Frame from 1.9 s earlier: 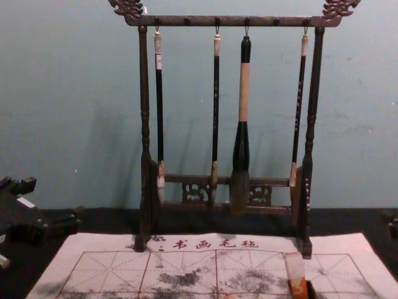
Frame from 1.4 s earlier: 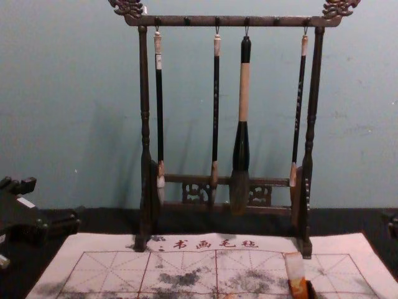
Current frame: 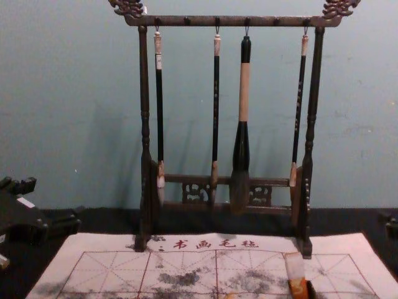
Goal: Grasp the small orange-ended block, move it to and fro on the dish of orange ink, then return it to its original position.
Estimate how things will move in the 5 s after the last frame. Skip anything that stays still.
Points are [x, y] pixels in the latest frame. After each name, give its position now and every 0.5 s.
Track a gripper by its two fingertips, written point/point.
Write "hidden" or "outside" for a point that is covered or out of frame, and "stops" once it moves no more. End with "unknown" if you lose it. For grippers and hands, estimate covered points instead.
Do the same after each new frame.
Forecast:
robot's right gripper: [382, 213]/outside [358, 233]/[388, 203] [333, 245]/[350, 225] [297, 251]/[312, 234] [275, 264]/[288, 245] [272, 270]/[285, 250] [274, 275]/[287, 253] stops

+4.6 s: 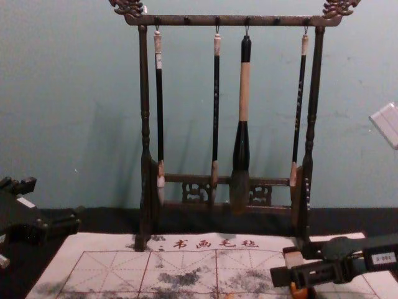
orange-ended translucent block: [297, 278] [297, 278] [297, 278] [297, 277] [296, 278] [295, 278] [296, 274] [298, 259] [293, 207] [254, 204] [227, 248]
robot's right gripper: [274, 276]/[286, 254] [274, 276]/[286, 254] [275, 277]/[288, 256] [277, 278]/[290, 257] [277, 275]/[287, 259] [282, 269]/[286, 264] [285, 268]/[286, 265] [287, 248]/[288, 245] [289, 178]/[292, 175] [241, 183]/[245, 180] [217, 229]/[222, 225]

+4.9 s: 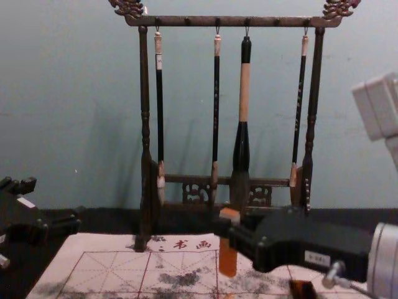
orange-ended translucent block: [228, 243] [223, 268] [220, 285] [222, 287] [224, 288] [221, 291] [218, 295] [209, 293] [203, 288] [218, 285] [211, 288]
robot's right gripper: [220, 221]/[225, 217] [213, 254]/[219, 250] [211, 268]/[217, 264] [213, 271]/[218, 267] [214, 271]/[219, 267] [223, 274]/[228, 270] [218, 283]/[223, 279] [196, 284]/[202, 280] [193, 272]/[198, 268] [216, 268]/[221, 264] [217, 284]/[222, 280]

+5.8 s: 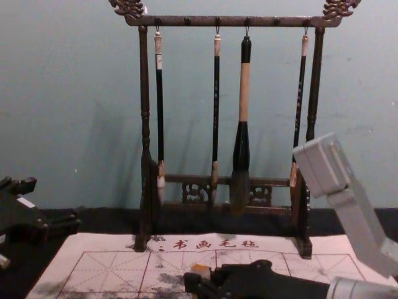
orange-ended translucent block: [200, 292] [204, 294] [208, 296] [212, 298] [214, 293] [216, 288] [219, 277] [244, 210] [292, 225] [317, 254] [317, 263]
robot's right gripper: [191, 277]/[197, 273] [211, 268]/[216, 264] [222, 282]/[227, 277] [203, 289]/[208, 284] [192, 276]/[198, 273] [207, 271]/[213, 267] [211, 259]/[216, 255] [238, 187]/[243, 184] [295, 208]/[301, 206] [311, 229]/[317, 227] [311, 237]/[317, 235]

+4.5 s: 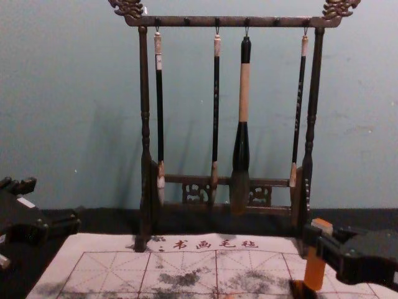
orange-ended translucent block: [317, 254] [317, 263] [313, 267] [312, 270] [311, 272] [309, 276] [306, 283] [306, 286] [307, 285] [309, 283] [310, 282]
robot's right gripper: [311, 229]/[317, 227] [311, 237]/[317, 235] [307, 241]/[313, 239] [306, 244]/[312, 242] [305, 245]/[311, 243] [303, 252]/[309, 250] [300, 263]/[306, 261] [300, 266]/[306, 264] [292, 267]/[310, 260] [281, 270]/[319, 256] [277, 234]/[323, 220]

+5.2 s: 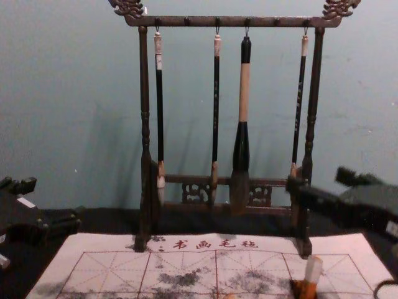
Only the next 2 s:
robot's right gripper: [294, 180]/[342, 170] [341, 234]/[392, 222] [339, 256]/[390, 244] stops

